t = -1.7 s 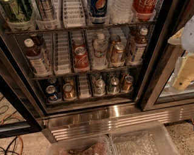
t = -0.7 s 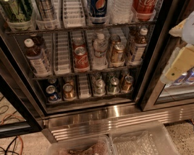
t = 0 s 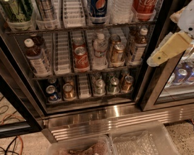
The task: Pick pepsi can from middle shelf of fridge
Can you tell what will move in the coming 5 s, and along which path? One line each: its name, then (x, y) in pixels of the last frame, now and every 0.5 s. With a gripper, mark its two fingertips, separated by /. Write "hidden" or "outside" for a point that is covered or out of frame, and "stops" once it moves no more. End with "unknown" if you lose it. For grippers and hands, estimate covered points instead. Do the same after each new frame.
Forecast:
robot gripper: (149, 63)/(171, 17) (145, 61)/(168, 17) (127, 52)/(157, 13) (103, 38)/(142, 6) (95, 29)/(137, 1) (95, 30)/(138, 3) (89, 34)/(132, 11) (80, 37)/(125, 20) (77, 37)/(124, 21) (75, 37)/(123, 21) (74, 36)/(123, 20)

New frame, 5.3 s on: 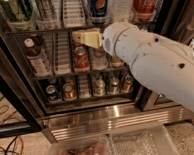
robot gripper: (74, 35)/(123, 20) (72, 33)/(120, 18) (65, 27)/(115, 11) (69, 27)/(114, 12) (72, 27)/(113, 13) (76, 26)/(113, 13) (82, 23)/(113, 12) (80, 21)/(112, 11) (81, 19)/(112, 9) (81, 18)/(112, 7) (83, 9)/(113, 1)

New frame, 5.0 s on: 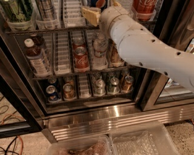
blue Pepsi can: (98, 9) (98, 9) (98, 9) (98, 9) (98, 8) (97, 8) (97, 8) (97, 6) (96, 2) (95, 1) (95, 1)
robot gripper: (83, 9)/(113, 1) (86, 6)/(110, 1) (87, 5)/(109, 1) (87, 5)/(109, 1) (87, 5)/(109, 1) (87, 5)/(108, 1) (86, 5)/(108, 1) (86, 4)/(107, 0) (84, 0)/(106, 0) (84, 0)/(106, 0) (83, 0)/(106, 0)

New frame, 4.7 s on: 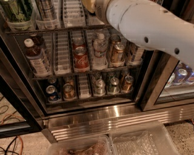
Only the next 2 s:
blue Pepsi can: (95, 1) (95, 1) (91, 7) (86, 14) (79, 20)
robot gripper: (83, 0)/(106, 0) (82, 0)/(106, 0) (79, 5)/(103, 2) (73, 12)/(98, 7) (65, 22)/(92, 14)

